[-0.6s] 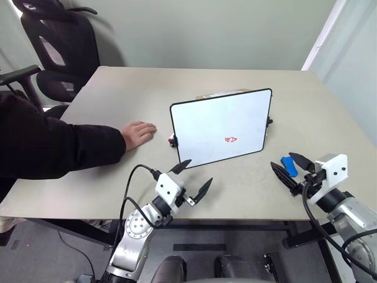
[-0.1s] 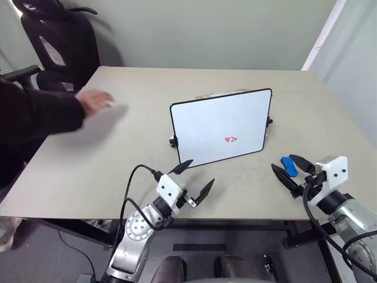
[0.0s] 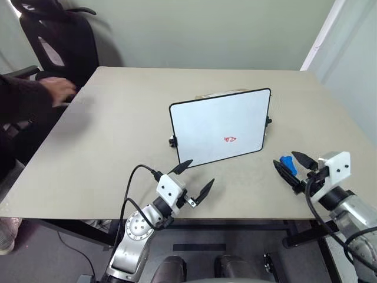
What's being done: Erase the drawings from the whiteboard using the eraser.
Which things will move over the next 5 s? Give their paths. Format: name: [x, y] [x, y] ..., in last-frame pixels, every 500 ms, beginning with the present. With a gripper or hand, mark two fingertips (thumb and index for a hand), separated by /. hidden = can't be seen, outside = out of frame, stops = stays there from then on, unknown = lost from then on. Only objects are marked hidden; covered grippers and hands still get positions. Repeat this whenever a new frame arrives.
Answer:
blue eraser: [289, 167] [289, 167] [289, 167] [291, 168] [261, 153] [235, 144] [231, 140] [230, 133] [219, 147] [222, 139] [226, 127]
right gripper: [273, 160]/[292, 152] [277, 164]/[291, 157] [280, 167]/[291, 163] [285, 168]/[291, 165] [257, 153]/[261, 151] [232, 145]/[236, 142] [228, 141]/[232, 139] [227, 133]/[232, 131] [216, 148]/[220, 146] [219, 140]/[223, 137] [223, 128]/[227, 125]
human hand: [62, 79]/[74, 84] [47, 73]/[55, 77] [31, 68]/[37, 69] [29, 66]/[34, 67] [24, 66]/[30, 67] [21, 66]/[26, 66] outside outside outside outside outside

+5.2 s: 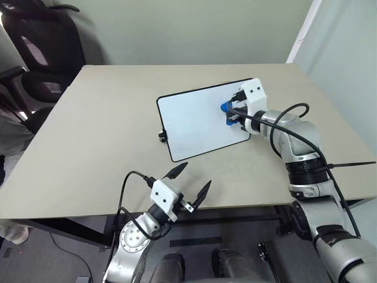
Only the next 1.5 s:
blue eraser: [229, 113] [228, 131] [233, 139] [282, 153]
right gripper: [226, 114]/[230, 111] [225, 132]/[230, 129] [230, 140]/[234, 137] [278, 154]/[283, 152]

